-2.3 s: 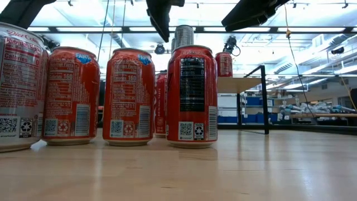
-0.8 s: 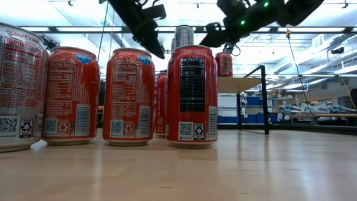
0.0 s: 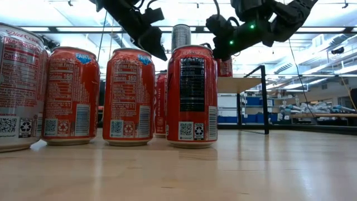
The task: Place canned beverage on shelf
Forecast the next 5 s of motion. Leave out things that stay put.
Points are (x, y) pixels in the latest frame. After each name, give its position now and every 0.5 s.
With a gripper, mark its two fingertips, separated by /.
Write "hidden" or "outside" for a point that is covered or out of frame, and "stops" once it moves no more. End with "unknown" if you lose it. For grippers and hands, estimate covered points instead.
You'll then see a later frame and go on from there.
orange Fanta can: (129, 97) (129, 97) (129, 97) (129, 97) (129, 97) (129, 97) (129, 97) (129, 97) (127, 96) (125, 93) (126, 83)
robot's left gripper: (160, 56)/(167, 59) (158, 58)/(165, 61) (145, 52)/(150, 54) (146, 46)/(152, 40) (135, 26)/(139, 7) (108, 32)/(102, 10) (133, 44)/(124, 23) (150, 55)/(146, 34) (148, 68)/(141, 54) (141, 86)/(130, 79) (141, 70)/(130, 62)
robot's right gripper: (192, 62)/(205, 57) (190, 61)/(204, 57) (202, 33)/(214, 30) (217, 13)/(227, 9) outside outside stops

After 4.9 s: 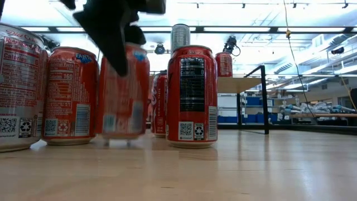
orange Fanta can: (123, 91) (135, 49) (137, 25) (144, 44) (143, 51) (142, 57) (141, 63) stops
robot's left gripper: (138, 80)/(127, 73) (145, 42)/(136, 34) (142, 22)/(140, 13) (147, 41)/(145, 35) (146, 57)/(145, 53) (144, 60)/(144, 57) (143, 63)/(143, 60) (145, 62)/(145, 60) (145, 62)/(145, 60) (145, 61)/(145, 60) (149, 40)/(151, 37)
robot's right gripper: outside outside outside (223, 3)/(233, 0) (221, 8)/(231, 6) (221, 11)/(231, 9) stops

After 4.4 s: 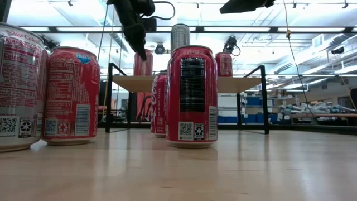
robot's left gripper: (145, 61)/(145, 60) (148, 44)/(149, 41) (137, 40)/(140, 37) (114, 57)/(123, 56) (121, 65)/(129, 62) (131, 52)/(140, 53) (125, 53)/(136, 56) (124, 54)/(135, 56) (121, 44)/(129, 46) (122, 38)/(132, 28) (136, 27)/(148, 12)
robot's right gripper: (221, 11)/(231, 9) (221, 11)/(231, 9) (222, 9)/(232, 7) (224, 6)/(233, 6) (224, 4)/(233, 4) (224, 4)/(233, 4) (223, 3)/(232, 3) (223, 3)/(232, 3) (223, 3)/(232, 3) outside outside

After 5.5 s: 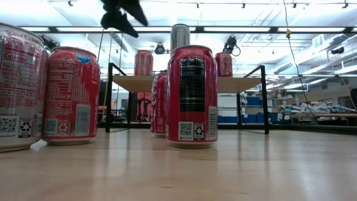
orange Fanta can: (70, 96) (70, 96) (70, 96) (70, 96) (70, 95) (73, 95) (78, 95) (78, 95) (78, 95) (84, 89) (97, 86)
robot's left gripper: (138, 36)/(147, 24) (104, 35)/(108, 20) (86, 54)/(84, 39) (87, 60)/(85, 41) (81, 70)/(73, 55) (87, 70)/(77, 53) (91, 73)/(83, 57) (92, 73)/(82, 56) (92, 68)/(82, 54) (101, 63)/(92, 49) (110, 65)/(103, 53)

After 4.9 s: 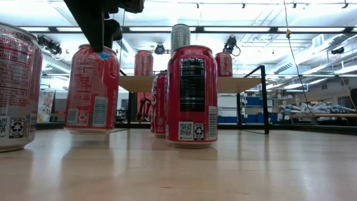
orange Fanta can: (93, 90) (113, 69) (129, 53) (140, 40) (141, 52) (140, 58) stops
robot's left gripper: (108, 65)/(100, 52) (124, 46)/(119, 34) (136, 37)/(133, 25) (144, 22)/(144, 12) (141, 42)/(142, 35) (145, 50)/(145, 43) (146, 51)/(145, 44) (152, 41)/(152, 34) (155, 15)/(154, 2) outside outside

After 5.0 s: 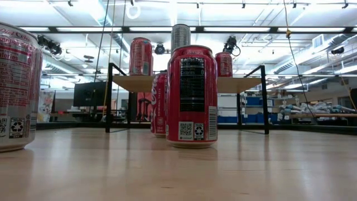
robot's left gripper: outside outside (153, 13)/outside (139, 16)/outside (139, 13)/outside (131, 8)/outside (125, 12)/outside (109, 22)/(121, 14) (108, 47)/(121, 39) (105, 60)/(118, 53) (109, 74)/(123, 68)
robot's right gripper: outside outside (213, 13)/(222, 18) (197, 24)/(205, 30) (190, 11)/(200, 17) (223, 20)/(233, 25) (228, 41)/(236, 40) (226, 38)/(235, 37) (228, 36)/(237, 32) (239, 45)/(248, 41) (244, 43)/(254, 40)

